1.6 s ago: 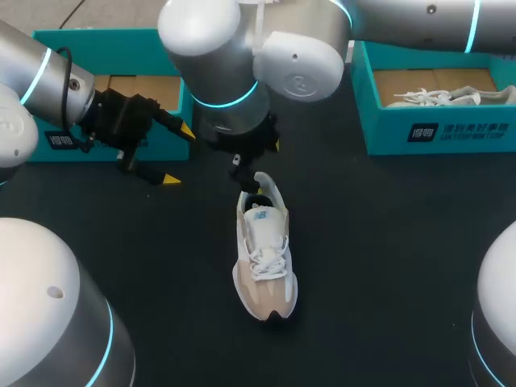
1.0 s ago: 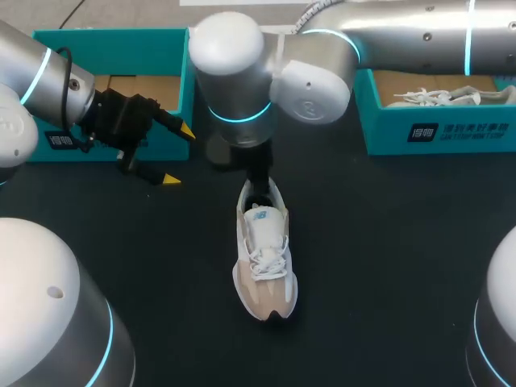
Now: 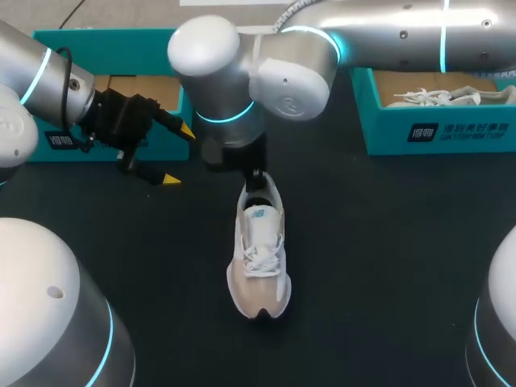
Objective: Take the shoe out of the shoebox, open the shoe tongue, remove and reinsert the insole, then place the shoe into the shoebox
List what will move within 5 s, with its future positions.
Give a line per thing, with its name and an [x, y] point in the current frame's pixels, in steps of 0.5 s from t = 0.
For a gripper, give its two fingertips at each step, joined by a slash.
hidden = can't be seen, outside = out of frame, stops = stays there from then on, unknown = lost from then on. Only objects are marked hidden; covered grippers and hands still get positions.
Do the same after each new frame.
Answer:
beige and white sneaker: [259, 249] [270, 216] [281, 184] [313, 159] [345, 135] [385, 109] [407, 98] [436, 77] [478, 41] [494, 30] [509, 27]
robot's right gripper: [264, 191]/[264, 185] [262, 170]/[262, 166] [271, 119]/[271, 114] [293, 88]/[293, 83] [309, 83]/[308, 78] [370, 42]/[368, 38] [382, 41]/[381, 36] [426, 17]/[424, 13] outside outside outside

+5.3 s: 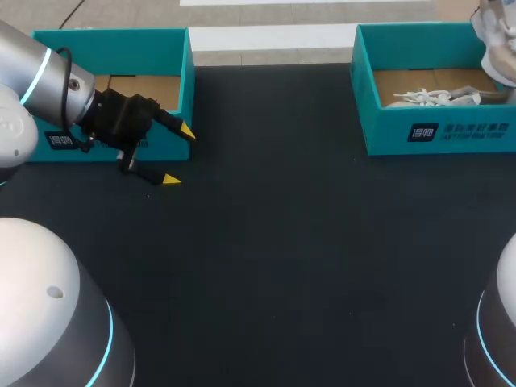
beige and white sneaker: [514, 26] [493, 31] [472, 29] [463, 23] [457, 16] [452, 21] [448, 35] [443, 49] [440, 60] [439, 65] [438, 68]
robot's right gripper: outside outside outside outside outside outside [505, 19]/[510, 17] [505, 40]/[510, 38] [500, 54]/[505, 53] [495, 69]/[500, 68] [488, 76]/[500, 74]

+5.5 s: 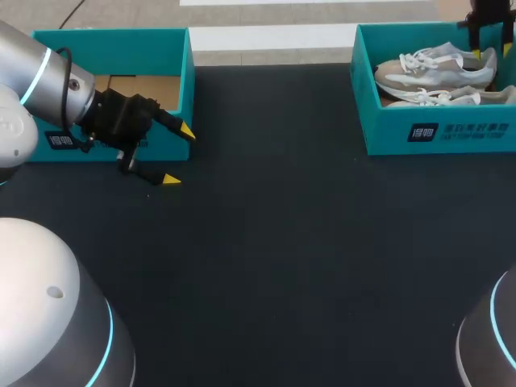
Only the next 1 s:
robot's left gripper: [191, 144]/[178, 183] [191, 144]/[178, 183] [183, 127]/[179, 164]
robot's right gripper: [480, 62]/[501, 58] [466, 46]/[493, 40] [465, 52]/[506, 42]

